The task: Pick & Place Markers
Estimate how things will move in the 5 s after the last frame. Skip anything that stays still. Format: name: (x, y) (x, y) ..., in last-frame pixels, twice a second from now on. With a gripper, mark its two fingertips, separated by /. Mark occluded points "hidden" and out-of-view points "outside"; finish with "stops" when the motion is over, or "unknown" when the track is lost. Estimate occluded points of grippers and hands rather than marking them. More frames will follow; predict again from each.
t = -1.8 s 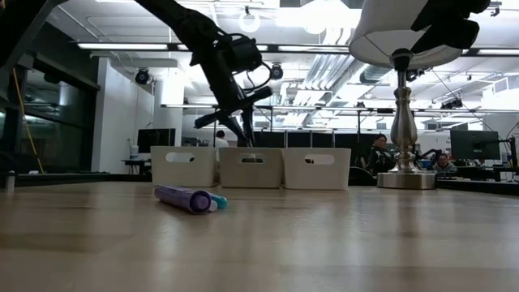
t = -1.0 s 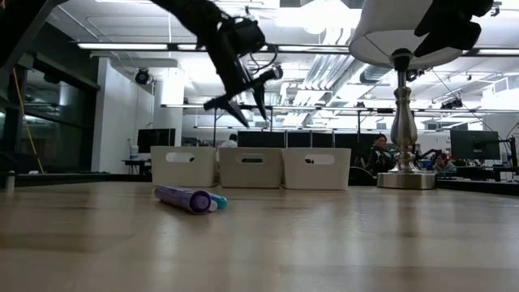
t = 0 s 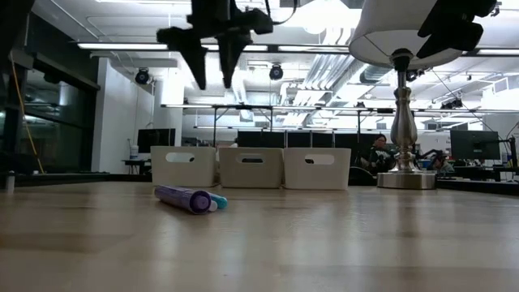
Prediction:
purple marker: (182, 198) (182, 198) (182, 198) (182, 198) (182, 198) (182, 198) (176, 198) (167, 199) (164, 199) stops
robot's left gripper: (203, 92)/(225, 91) (166, 127)/(190, 128) (142, 144)/(167, 142) (170, 136)/(204, 122) (167, 137)/(208, 128) (147, 183)/(194, 178) (136, 181)/(181, 179) (135, 208)/(181, 206) (136, 207)/(181, 205) (144, 194)/(188, 192) (140, 193)/(183, 192)
robot's right gripper: (420, 39)/(419, 57) (425, 47)/(426, 64) (421, 51)/(425, 66) (448, 62)/(443, 73) (456, 60)/(447, 71) (457, 60)/(447, 71) (460, 59)/(450, 71) (460, 59)/(451, 71) stops

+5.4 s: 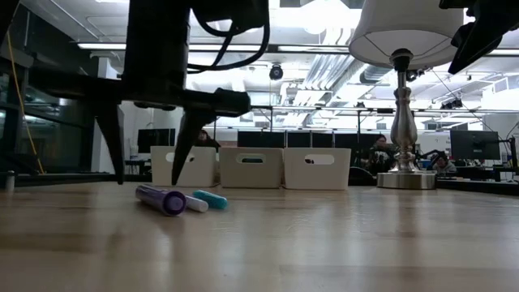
purple marker: (160, 200) (157, 200) (155, 200) (157, 200) (155, 201) (151, 184) (165, 155) (190, 125) (207, 105) (190, 127) (187, 140)
robot's left gripper: (126, 184)/(172, 185) (111, 184)/(160, 187) (112, 192)/(161, 195) (122, 222)/(163, 222) (140, 222)/(153, 222) (152, 195)/(164, 195) (165, 162)/(176, 162) (192, 136)/(202, 135) (207, 112)/(214, 110) (191, 130)/(196, 129) (187, 137)/(191, 137)
robot's right gripper: (462, 62)/(453, 73) (463, 62)/(453, 73) (464, 63)/(454, 74) (468, 65)/(457, 76) (473, 68)/(461, 78) (477, 66)/(464, 76) (474, 63)/(463, 73) (473, 63)/(462, 73) (471, 61)/(461, 71) (458, 62)/(456, 72) (444, 62)/(451, 71)

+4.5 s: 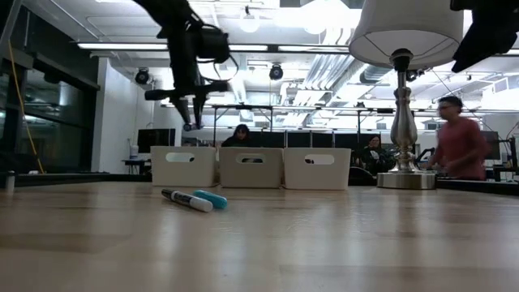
purple marker: (190, 127) (187, 140) hidden hidden hidden hidden hidden hidden hidden hidden hidden
teal marker: (210, 200) (210, 200) (210, 200) (210, 200) (210, 200) (210, 200) (210, 200) (210, 200) (210, 200) (215, 200) (223, 201)
robot's left gripper: (191, 130)/(196, 129) (187, 137)/(191, 137) (186, 153)/(192, 153) (183, 151)/(197, 150) (183, 122)/(198, 120) (183, 112)/(203, 110) (178, 147)/(204, 144) (158, 177)/(185, 177) (158, 199)/(185, 199) (157, 203)/(187, 203) (155, 206)/(181, 207)
robot's right gripper: (458, 62)/(456, 72) (444, 62)/(451, 71) (440, 61)/(449, 71) (443, 62)/(451, 72) (447, 63)/(453, 73) (455, 63)/(457, 73) (460, 63)/(459, 73) (465, 62)/(462, 74) (465, 62)/(462, 74) (466, 62)/(463, 74) (472, 66)/(468, 76)

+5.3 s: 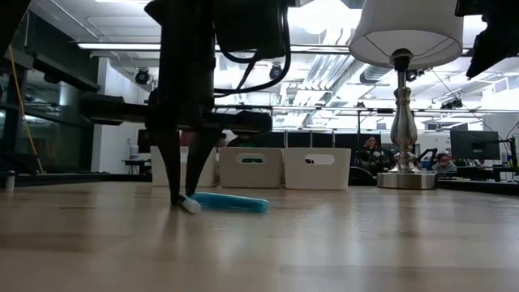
white marker with black cap: (185, 202) (182, 186) (245, 128) (255, 122) (252, 140) (257, 155) hidden hidden hidden hidden hidden
robot's left gripper: (169, 207)/(173, 207) (175, 195)/(178, 195) (249, 124)/(251, 124) (255, 120)/(256, 119) (248, 136)/(250, 136) (256, 150)/(259, 149) (253, 152)/(267, 149) (246, 83)/(260, 78) (218, 46)/(230, 40) (181, 57)/(185, 41) (146, 57)/(139, 33)
robot's right gripper: (476, 66)/(471, 77) (478, 65)/(472, 77) (474, 65)/(469, 76) (466, 66)/(463, 76) (450, 65)/(455, 74) (442, 62)/(452, 72) (442, 60)/(452, 73) (433, 58)/(439, 73) (421, 34)/(425, 53) (354, 19)/(353, 55) (247, 101)/(264, 117)

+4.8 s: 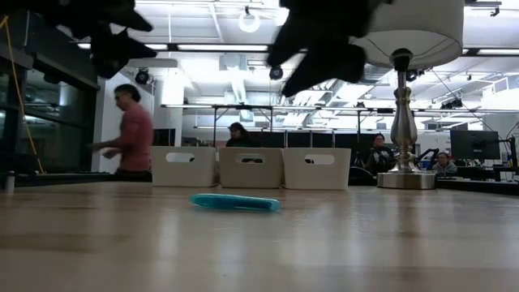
teal marker: (234, 202) (234, 202) (234, 202) (235, 202) (236, 202) (238, 201) (243, 200) (260, 195) (277, 190) (293, 146) (305, 134)
robot's left gripper: (159, 51)/(155, 28) (131, 52)/(119, 27) (112, 41)/(94, 13) (109, 43)/(91, 16) (105, 67)/(89, 42) stops
robot's right gripper: (276, 64)/(288, 92) (228, 144)/(247, 153) (238, 189)/(255, 189) (237, 207)/(251, 204) (247, 221)/(252, 215) (250, 219)/(251, 218) (258, 219)/(260, 218) (250, 216)/(252, 216) (271, 202)/(273, 201) (300, 124)/(302, 124) (307, 133)/(309, 133)

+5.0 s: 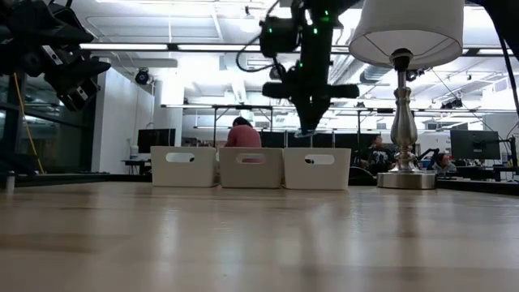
teal marker: (305, 134) (314, 159) hidden hidden hidden hidden hidden hidden hidden hidden hidden
robot's right gripper: (307, 133)/(309, 133) (306, 159)/(315, 159) (300, 126)/(318, 128) (328, 59)/(340, 65) (404, 66)/(406, 76) (437, 66)/(434, 72) (444, 50)/(443, 52) (421, 79)/(421, 79) (408, 95)/(408, 95) (412, 93)/(411, 94) (413, 93)/(413, 93)

